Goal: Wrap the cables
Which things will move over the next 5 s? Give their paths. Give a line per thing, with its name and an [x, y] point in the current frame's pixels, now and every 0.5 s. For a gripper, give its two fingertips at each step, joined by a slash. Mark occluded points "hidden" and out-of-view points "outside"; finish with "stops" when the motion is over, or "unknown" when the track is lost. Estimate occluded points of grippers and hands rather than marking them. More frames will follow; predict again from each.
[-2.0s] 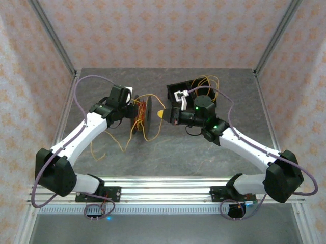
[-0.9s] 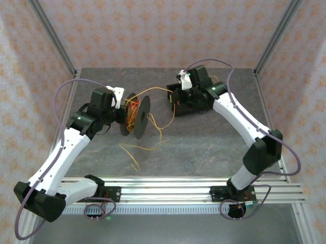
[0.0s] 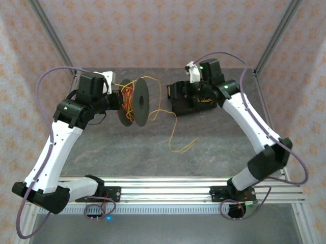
dark gray cable spool: [133, 102] [132, 103] [131, 103] [130, 101] [126, 91] [122, 81] [126, 82] [139, 93] [144, 102] [145, 109] [145, 113]
yellow cable: [155, 111] [155, 111] [155, 112] [154, 113] [151, 116] [149, 119] [148, 119] [149, 117] [157, 111] [160, 106] [164, 103]
robot's left gripper: [121, 96]/[121, 96] [118, 97]/[118, 97] [115, 97]/[115, 96] [114, 96]/[114, 95] [102, 73]/[102, 73] [96, 70]/[96, 70] [111, 77]/[112, 77] [130, 87]/[131, 87] [137, 95]/[137, 95] [138, 100]/[139, 100] [138, 104]/[138, 104]
robot's right gripper: [169, 92]/[182, 90] [167, 107]/[178, 104] [159, 113]/[167, 102] [160, 113]/[160, 113] [166, 124]/[166, 124] [158, 135]/[158, 135] [155, 120]/[155, 120] [153, 102]/[153, 102] [166, 85]/[166, 84] [170, 79]/[170, 78] [173, 88]/[173, 88]

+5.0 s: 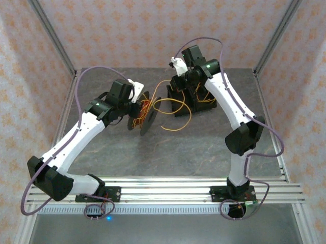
dark gray cable spool: [145, 113] [145, 113] [145, 111] [144, 109] [142, 109] [140, 110] [137, 109] [135, 107] stops
yellow cable: [164, 103] [172, 105] [171, 107] [170, 104] [170, 100] [169, 97] [164, 94] [162, 91] [164, 96] stops
robot's left gripper: [138, 104]/[138, 104] [137, 103]/[137, 103] [135, 100]/[135, 100] [132, 99]/[132, 99] [133, 100]/[133, 100] [129, 100]/[129, 100] [126, 99]/[126, 99] stops
robot's right gripper: [173, 87]/[173, 86] [174, 103]/[174, 103] [169, 111]/[170, 111] [164, 98]/[171, 97] [160, 77]/[174, 79] [173, 68]/[187, 77] [194, 81]/[204, 85] [206, 90]/[220, 93] [187, 95]/[196, 95] [173, 89]/[182, 89] [160, 86]/[166, 87]

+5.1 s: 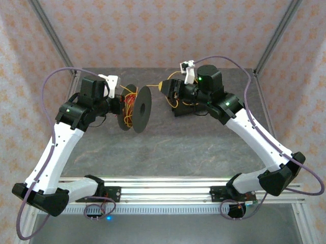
dark gray cable spool: [134, 108] [129, 98] [122, 87] [117, 82] [128, 89] [140, 98] [148, 108] [151, 114] [152, 117] stops
yellow cable: [164, 95] [153, 98] [141, 99] [134, 98] [138, 98] [148, 96] [157, 98] [160, 101] stops
robot's left gripper: [123, 100]/[123, 100] [122, 99]/[122, 99] [104, 82]/[104, 82] [100, 83]/[100, 83] [115, 84]/[115, 84] [133, 97]/[133, 97] [142, 102]/[142, 102] [144, 107]/[144, 107] [143, 109]/[143, 110] stops
robot's right gripper: [160, 86]/[166, 87] [174, 85]/[174, 85] [170, 114]/[170, 114] [146, 123]/[146, 123] [133, 117]/[133, 117] [151, 91]/[151, 91] [152, 79]/[152, 79] [163, 80]/[163, 80] [167, 87]/[167, 87] [162, 90]/[164, 92] [166, 76]/[175, 83]

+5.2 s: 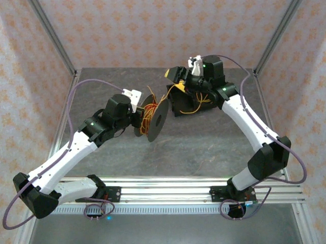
dark gray cable spool: [151, 118] [150, 117] [150, 118] [148, 117] [148, 117] [149, 117] [145, 111] [133, 89] [126, 86] [125, 94] [132, 102]
yellow cable: [161, 103] [161, 102] [161, 102] [160, 101] [160, 101] [160, 100] [152, 100] [138, 93] [128, 96] [125, 103] [131, 106]
robot's left gripper: [142, 109]/[142, 109] [141, 109]/[141, 109] [141, 109]/[141, 109] [139, 109]/[139, 109] [139, 108]/[139, 109] [139, 109]/[139, 109] [134, 106]/[134, 106] [117, 87]/[117, 87] [111, 81]/[111, 81] [110, 94]/[110, 94] [119, 97]/[119, 97]
robot's right gripper: [166, 76]/[175, 84] [158, 90]/[168, 98] [177, 94]/[188, 99] [189, 108]/[197, 117] [187, 100]/[190, 109] [182, 106]/[182, 106] [196, 106]/[196, 106] [173, 127]/[173, 127] [145, 137]/[145, 137] [132, 142]/[132, 142] [129, 137]/[129, 137]

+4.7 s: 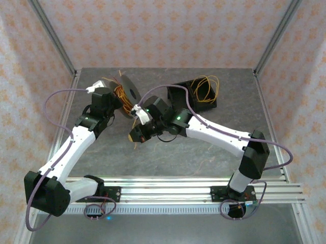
dark gray cable spool: [125, 97] [136, 105] [143, 108] [149, 111] [150, 113] [149, 113] [148, 114] [148, 116] [149, 119] [151, 122] [151, 123]
yellow cable: [125, 104] [135, 107] [141, 108] [147, 109] [148, 109] [148, 110] [148, 111] [148, 113] [148, 117] [148, 120] [149, 120]
robot's left gripper: [113, 95]/[113, 95] [124, 100]/[124, 100] [132, 103]/[132, 103] [141, 106]/[141, 106] [140, 107]/[140, 107] [141, 108]/[141, 108] [140, 108]/[140, 108] [142, 105]/[142, 105] [144, 108]/[144, 108] [146, 111]/[146, 111] [146, 111]/[147, 111]
robot's right gripper: [130, 139]/[130, 139] [130, 130]/[130, 130] [141, 113]/[141, 113] [153, 93]/[153, 93] [150, 87]/[151, 88] [149, 86]/[151, 89] [148, 81]/[153, 91] [153, 94]/[159, 103] [171, 106]/[179, 99] [157, 117]/[162, 105] [155, 110]/[157, 101]

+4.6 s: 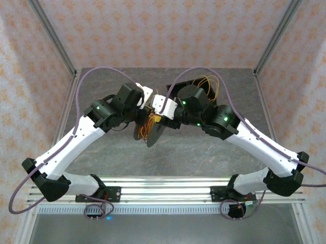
dark gray cable spool: [151, 123] [152, 122] [152, 122] [152, 118] [150, 113] [150, 108] [149, 104] [146, 100] [139, 99] [127, 105] [127, 115]
yellow cable: [148, 121] [149, 120] [150, 118] [149, 115] [146, 110] [145, 107] [145, 105] [142, 101] [135, 100] [122, 105] [122, 115]
robot's left gripper: [146, 111]/[146, 111] [146, 111]/[147, 111] [145, 113]/[145, 113] [146, 109]/[146, 109] [137, 104]/[137, 104] [136, 101]/[136, 101] [134, 98]/[135, 98] [132, 96]/[132, 96] [128, 95]/[128, 95] [113, 104]/[113, 104] [112, 111]/[112, 111]
robot's right gripper: [157, 116]/[160, 104] [155, 110]/[157, 102] [158, 98]/[158, 98] [176, 83]/[176, 83] [172, 99]/[172, 99] [166, 102]/[166, 102] [165, 104]/[165, 107] [166, 107]/[166, 112] [165, 115]/[168, 123] [186, 107]/[200, 118] [204, 111]/[222, 120]

